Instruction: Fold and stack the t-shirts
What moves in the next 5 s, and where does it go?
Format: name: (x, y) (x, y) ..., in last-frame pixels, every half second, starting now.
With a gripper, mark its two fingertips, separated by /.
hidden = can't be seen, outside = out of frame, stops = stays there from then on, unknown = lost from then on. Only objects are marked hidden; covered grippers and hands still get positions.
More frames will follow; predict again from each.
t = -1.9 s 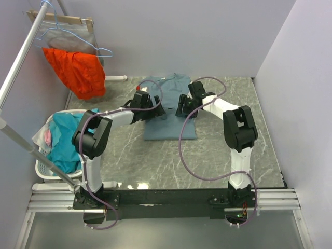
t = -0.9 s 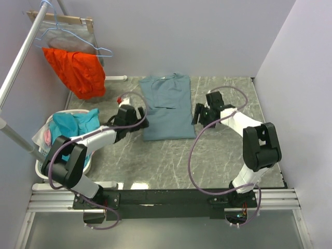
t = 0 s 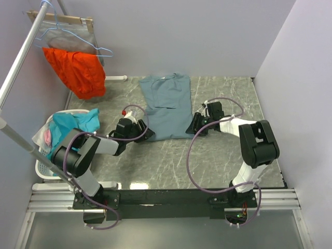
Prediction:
blue-grey t-shirt: (168, 107) (168, 115) (169, 131) (170, 133) (170, 134) (169, 136) (167, 138) (166, 133) (165, 123) (161, 112) (160, 111)
robot's left gripper: (148, 136)/(155, 133) (150, 141)/(150, 141) (153, 165)/(153, 165) (148, 167)/(153, 166) (148, 168)/(153, 166) (152, 169)/(152, 169) (147, 174)/(147, 174) (146, 156)/(146, 156) (141, 118)/(141, 118) (134, 107)/(139, 104) (125, 101)/(138, 94)
robot's right gripper: (186, 132)/(191, 134) (189, 140)/(189, 140) (196, 158)/(196, 158) (198, 160)/(204, 162) (197, 161)/(204, 164) (194, 165)/(194, 165) (191, 165)/(191, 165) (189, 143)/(189, 143) (181, 111)/(181, 111) (174, 94)/(179, 96) (181, 91)/(189, 93)

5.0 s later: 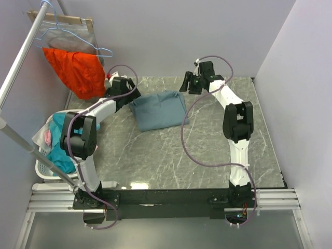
blue-grey t-shirt: (160, 111) (160, 111) (160, 117) (162, 137) (162, 144) (162, 144) (162, 143) (160, 140) (158, 139) stops
robot's left gripper: (125, 102)/(139, 94) (130, 120)/(142, 112) (145, 124)/(151, 120) (140, 152)/(152, 147) (129, 138)/(145, 132) (134, 133)/(149, 129) (138, 127)/(138, 127) (133, 123)/(133, 123) (120, 128)/(132, 123) (122, 132)/(133, 128) (129, 135)/(139, 130)
robot's right gripper: (180, 91)/(188, 93) (180, 112)/(188, 113) (178, 120)/(178, 120) (177, 149)/(183, 150) (182, 128)/(192, 129) (176, 125)/(184, 125) (180, 124)/(180, 124) (183, 121)/(183, 121) (185, 115)/(194, 117) (178, 121)/(187, 122) (170, 126)/(177, 127)

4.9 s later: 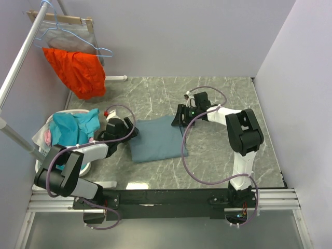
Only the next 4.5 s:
blue-grey t-shirt: (157, 139) (155, 142) (155, 142) (155, 142) (155, 140) (163, 129) (196, 99) (222, 86) (231, 85) (231, 85)
robot's left gripper: (127, 134)/(138, 129) (131, 135)/(141, 130) (129, 136)/(139, 131) (124, 138)/(135, 133) (129, 141)/(139, 136) (136, 137)/(146, 132) (138, 121)/(149, 117) (141, 125)/(152, 121) (143, 126)/(154, 122) (142, 123)/(154, 119)
robot's right gripper: (172, 125)/(179, 126) (167, 134)/(168, 134) (173, 126)/(179, 129) (179, 136)/(186, 138) (168, 140)/(174, 142) (167, 133)/(167, 133) (210, 86)/(210, 86) (238, 85)/(238, 85) (244, 78)/(253, 88) (229, 90)/(241, 98)

